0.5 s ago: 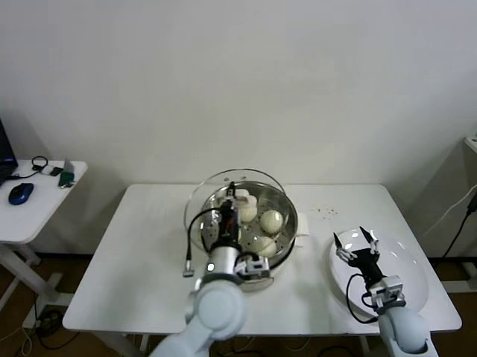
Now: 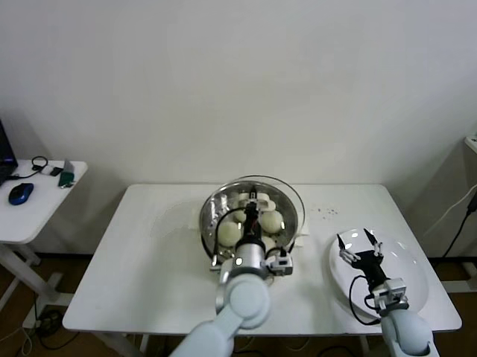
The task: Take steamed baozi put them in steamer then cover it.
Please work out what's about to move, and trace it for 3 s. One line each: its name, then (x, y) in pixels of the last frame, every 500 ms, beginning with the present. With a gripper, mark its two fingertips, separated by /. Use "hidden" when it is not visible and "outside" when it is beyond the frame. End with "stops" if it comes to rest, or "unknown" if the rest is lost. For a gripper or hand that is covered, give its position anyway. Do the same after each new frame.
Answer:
robot's left gripper: (251, 188)/(252, 190) (249, 193)/(249, 195) (249, 194)/(249, 196) (247, 194)/(247, 199) (247, 190)/(249, 208) (234, 194)/(242, 217) (178, 200)/(200, 218)

